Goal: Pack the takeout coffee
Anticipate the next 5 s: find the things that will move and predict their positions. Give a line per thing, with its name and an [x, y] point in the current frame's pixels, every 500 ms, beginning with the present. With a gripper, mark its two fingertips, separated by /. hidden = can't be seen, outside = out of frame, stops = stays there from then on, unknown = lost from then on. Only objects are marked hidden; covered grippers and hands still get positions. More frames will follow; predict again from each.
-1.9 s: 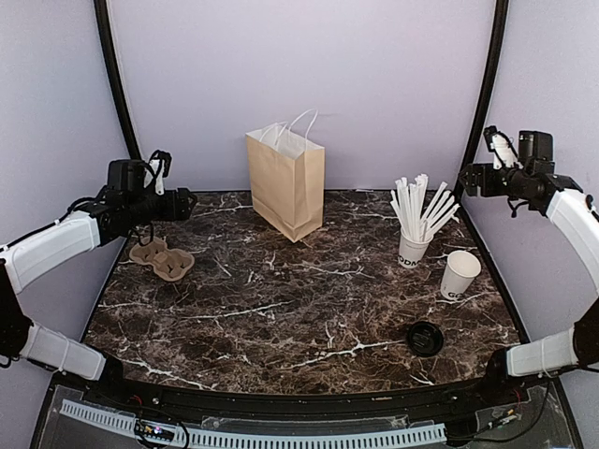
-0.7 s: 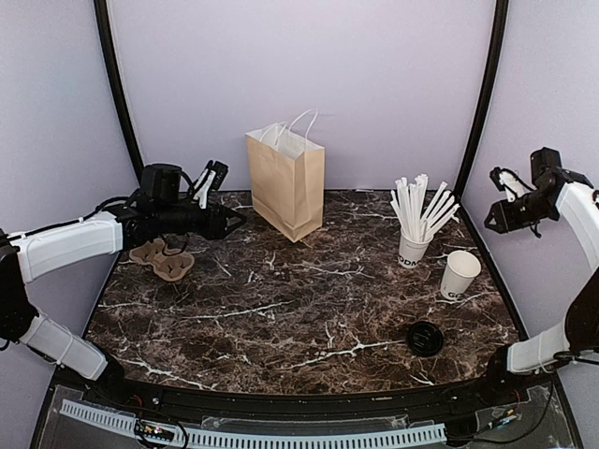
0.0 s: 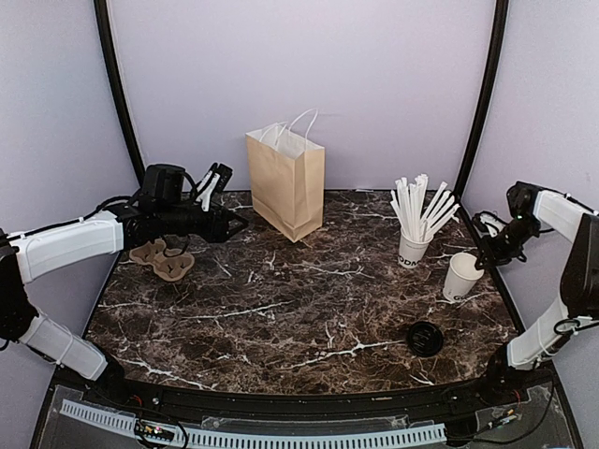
white paper coffee cup: [462, 277] [431, 291] [384, 293] [342, 288] [319, 285] stops
black plastic cup lid: [424, 339] [424, 339] [424, 339] [424, 339] [424, 339] [424, 339] [424, 339] [427, 340] [425, 336] [423, 333] [408, 314]
robot's left gripper: [235, 216]/[247, 223] [233, 216]/[246, 224] [229, 216]/[243, 224] [221, 209]/[237, 218] [223, 214]/[238, 223] [216, 198]/[237, 211] [217, 201]/[237, 214] stops
robot's right gripper: [478, 266]/[482, 266] [469, 259]/[470, 258] [377, 261]/[377, 261] [326, 260]/[326, 259] [323, 258]/[325, 251] [408, 324]/[408, 316] [419, 343]/[418, 332] [427, 361]/[423, 346] [416, 355]/[413, 341] [412, 342]/[410, 331] [408, 333]/[408, 329]

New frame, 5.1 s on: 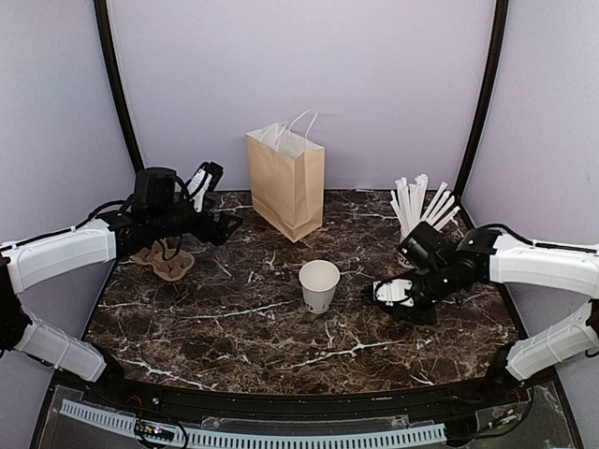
black plastic cup lid: [402, 307] [334, 233] [323, 193] [323, 190] [323, 187] [323, 185] [322, 183] [319, 183] [292, 202] [265, 207] [249, 199]
robot's left gripper: [215, 203]/[242, 221] [247, 184]/[272, 216] [251, 164]/[281, 205] [280, 166]/[307, 211] [302, 166]/[326, 211] [306, 167]/[332, 213] [305, 169]/[329, 209] [305, 170]/[327, 206] [275, 192]/[295, 224] [246, 198]/[267, 224] [232, 193]/[253, 218]
robot's right gripper: [395, 317]/[395, 313] [341, 254]/[340, 250] [330, 198]/[328, 197] [332, 193]/[329, 193] [333, 189]/[329, 189] [333, 188]/[329, 188] [333, 186]/[329, 187] [341, 180]/[332, 181] [357, 235]/[358, 227] [356, 293]/[356, 276] [336, 301]/[333, 282]

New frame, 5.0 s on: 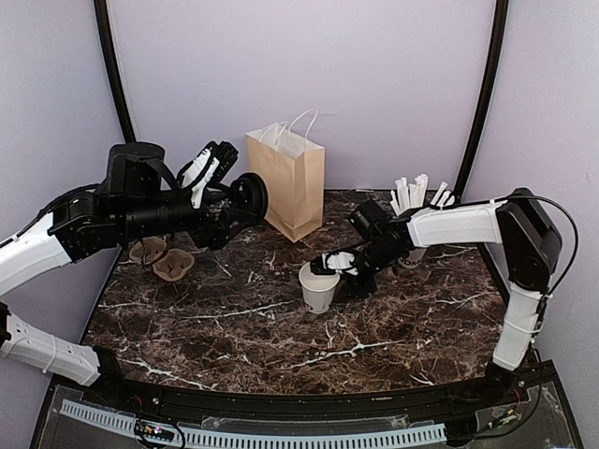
white paper coffee cup: [319, 285] [303, 299] [297, 304] stops
black plastic cup lid: [249, 198] [253, 207] [271, 230] [288, 264] [299, 292] stops
robot's left gripper: [232, 193]/[254, 218] [234, 200]/[255, 224] [251, 220]/[269, 242] [273, 252]/[289, 273] [285, 279]/[298, 305] [284, 280]/[296, 306] [287, 278]/[300, 304] [285, 279]/[298, 307] stops
robot's right gripper: [338, 300]/[335, 281] [321, 312]/[315, 293] [339, 289]/[336, 270] [368, 287]/[367, 270] [368, 288]/[368, 272] [368, 290]/[368, 274] [368, 290]/[368, 274] [367, 293]/[367, 278] [367, 295]/[366, 280] stops

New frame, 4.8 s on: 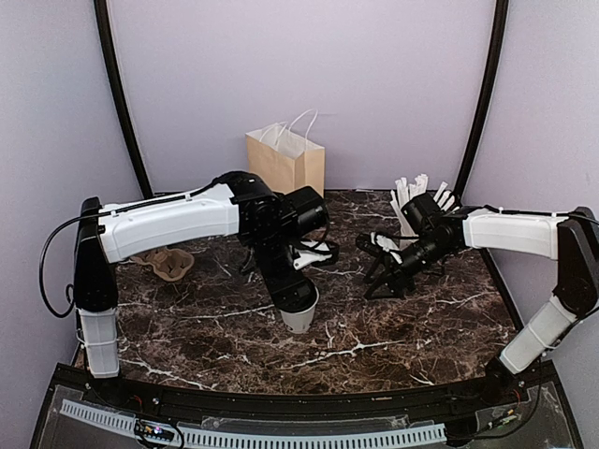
robot's left gripper: [283, 279]/[295, 308] [283, 279]/[296, 308] [285, 282]/[298, 311] [286, 278]/[299, 306] [287, 274]/[301, 302] [286, 273]/[300, 299] [290, 274]/[304, 299] stops
robot's right gripper: [366, 297]/[366, 282] [365, 300]/[364, 285] [365, 301]/[364, 286] [365, 301]/[364, 286] [364, 304]/[363, 290] [364, 307]/[362, 293] [364, 307]/[362, 293] [364, 308]/[362, 293] [364, 309]/[362, 294] [364, 311]/[362, 296] [356, 291]/[356, 280]

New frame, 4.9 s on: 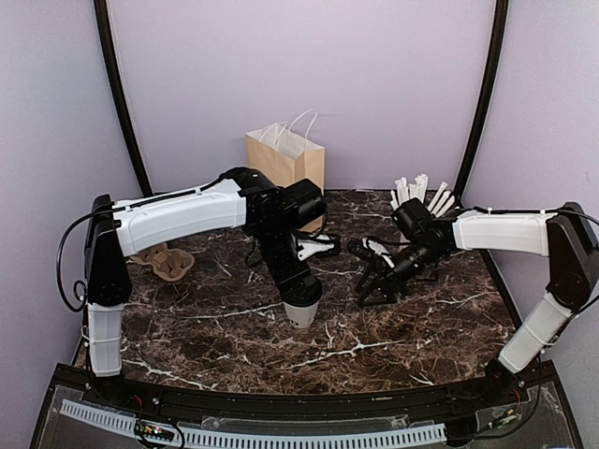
robot's left gripper: [290, 278]/[304, 303] [286, 280]/[303, 304] [296, 278]/[315, 304] [299, 274]/[319, 300] [292, 273]/[310, 302] [277, 252]/[303, 274] [250, 292]/[272, 287] [276, 302]/[291, 295] [280, 302]/[292, 295] [279, 298]/[292, 291] [280, 303]/[291, 298]
robot's right gripper: [360, 303]/[358, 290] [347, 279]/[348, 276] [342, 284]/[344, 284] [334, 277]/[335, 278] [333, 276]/[335, 277] [329, 275]/[330, 277] [325, 281]/[326, 284] [324, 285]/[326, 289] [322, 281]/[323, 285] stops

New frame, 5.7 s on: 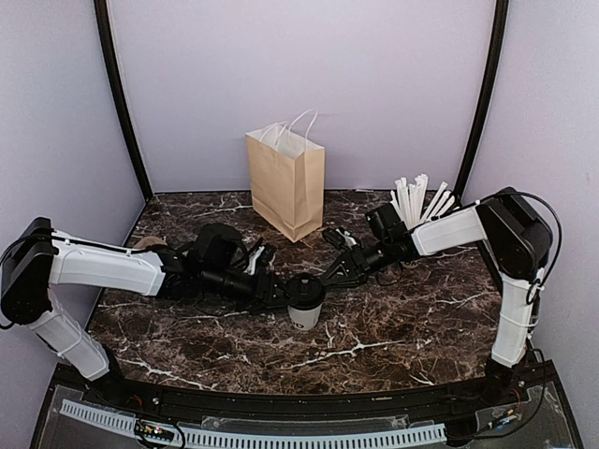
white paper coffee cup: [304, 302] [307, 301] [307, 301] [306, 298] [305, 297] [305, 297] [305, 297] [306, 294] [308, 286] [303, 271] [297, 256]
black plastic cup lid: [304, 290] [307, 290] [307, 289] [306, 287] [305, 285] [305, 285] [305, 286] [306, 281] [307, 267] [299, 252] [289, 240]
robot's left gripper: [286, 305]/[295, 300] [289, 308]/[298, 304] [292, 317]/[298, 313] [284, 304]/[294, 302] [265, 277]/[280, 274] [272, 285]/[288, 280] [288, 283]/[299, 279] [291, 279]/[301, 276] [288, 253]/[302, 252] [290, 253]/[302, 252] [250, 248]/[272, 244]
robot's right gripper: [321, 283]/[322, 286] [323, 283]/[323, 286] [321, 282]/[322, 284] [323, 280]/[324, 284] [326, 276]/[326, 280] [322, 276]/[323, 278] [322, 280]/[323, 283] [323, 280]/[324, 284] [329, 299]/[329, 303] [331, 298]/[330, 301] [322, 275]/[332, 271]

